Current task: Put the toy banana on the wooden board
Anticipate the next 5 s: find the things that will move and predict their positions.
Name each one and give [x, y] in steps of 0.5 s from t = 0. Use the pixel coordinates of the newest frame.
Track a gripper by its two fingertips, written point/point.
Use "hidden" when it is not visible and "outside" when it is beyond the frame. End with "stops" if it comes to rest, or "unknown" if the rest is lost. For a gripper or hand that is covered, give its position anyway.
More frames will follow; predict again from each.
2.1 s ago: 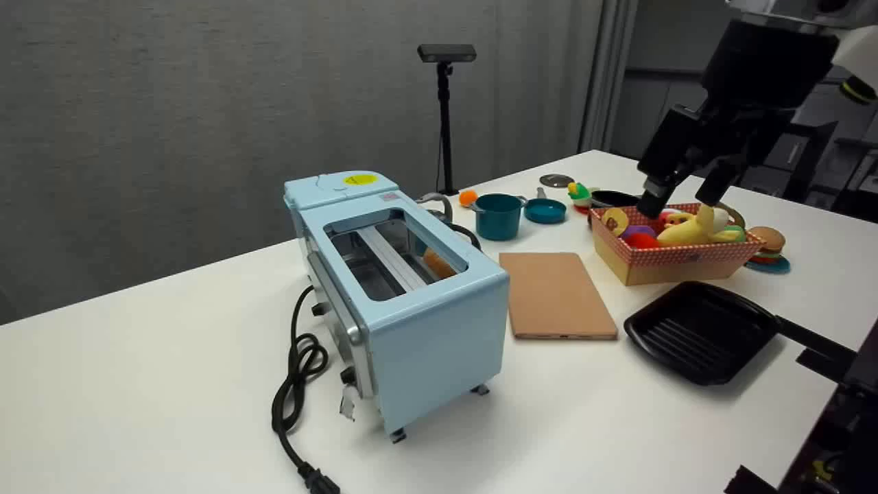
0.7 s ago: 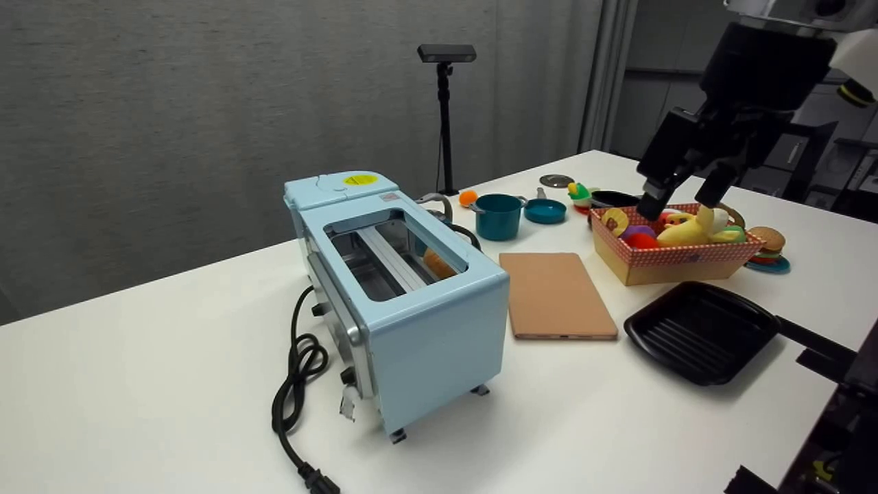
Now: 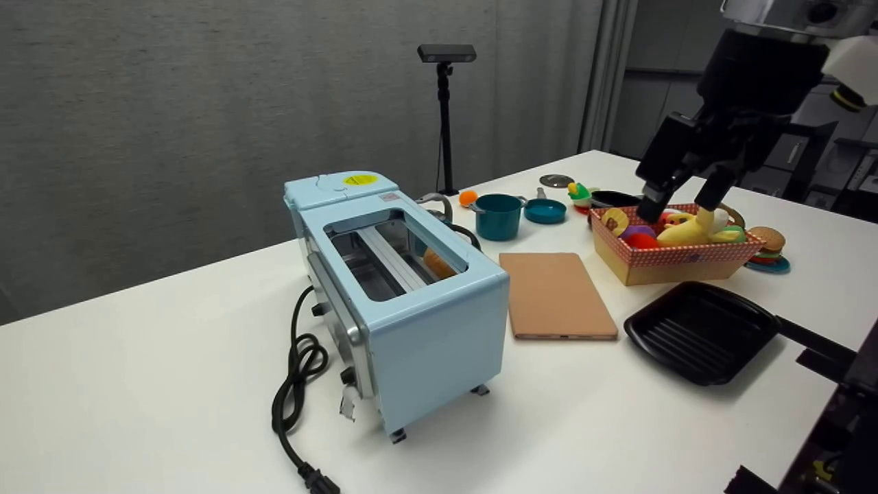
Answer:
gripper: [702, 205]/[647, 218] [702, 209]/[647, 221] [710, 205]/[653, 213] [719, 202]/[658, 207] [725, 205]/[661, 207] [728, 201]/[664, 200] [728, 198]/[664, 196] [734, 189]/[670, 185] [739, 185]/[675, 180] [745, 178]/[682, 171] [755, 174]/[693, 166]

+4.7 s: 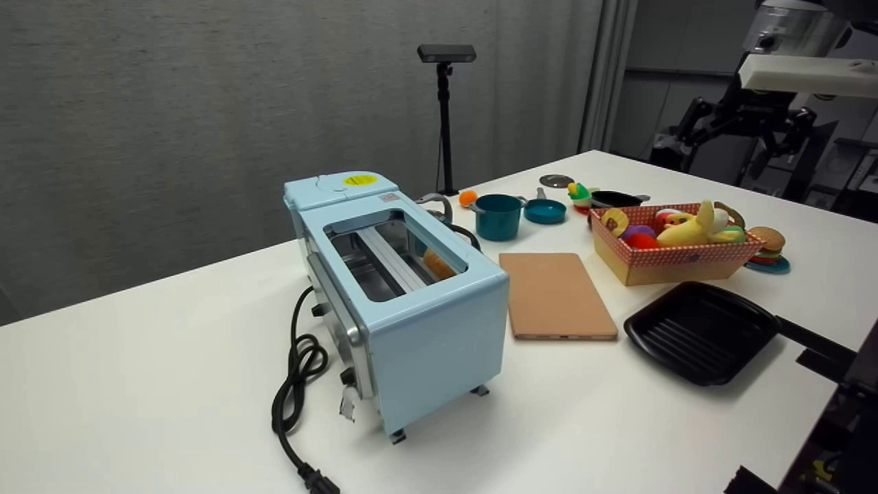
gripper: [750, 176]/[688, 168] [758, 173]/[697, 164] [765, 175]/[704, 167] [762, 181]/[702, 174] [754, 191]/[695, 186] [752, 196]/[694, 193] [755, 199]/[697, 198] [743, 200]/[687, 197] [735, 209]/[681, 205] [731, 222]/[677, 219] [727, 231]/[674, 229]

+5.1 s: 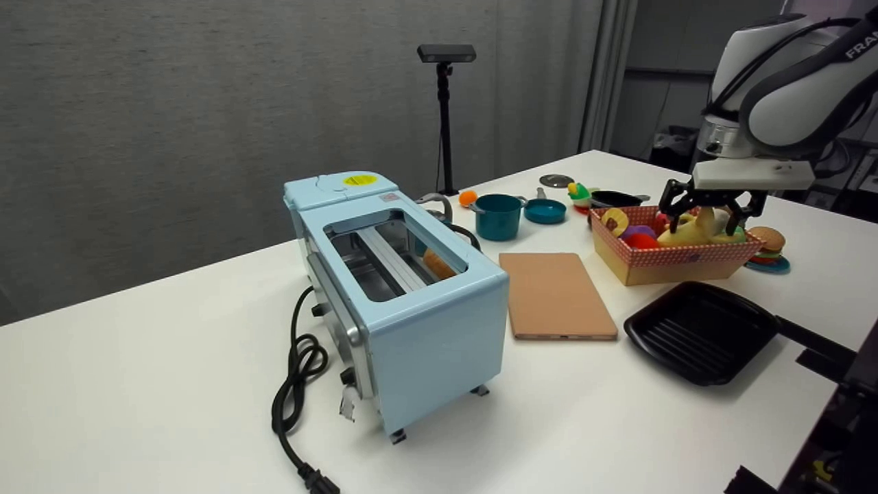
yellow plush banana: [691, 233] [698, 235] [674, 226] [648, 216] [626, 217] [615, 249] [605, 269] stops
gripper: [727, 232]/[674, 230] [717, 233]/[693, 233] [697, 229]/[691, 229] [661, 206]/[656, 206] [637, 207]/[632, 208] [623, 247]/[618, 249] [616, 262]/[611, 263] [608, 267]/[603, 268] [622, 261]/[596, 267] [634, 253]/[591, 265] [631, 256]/[587, 267]

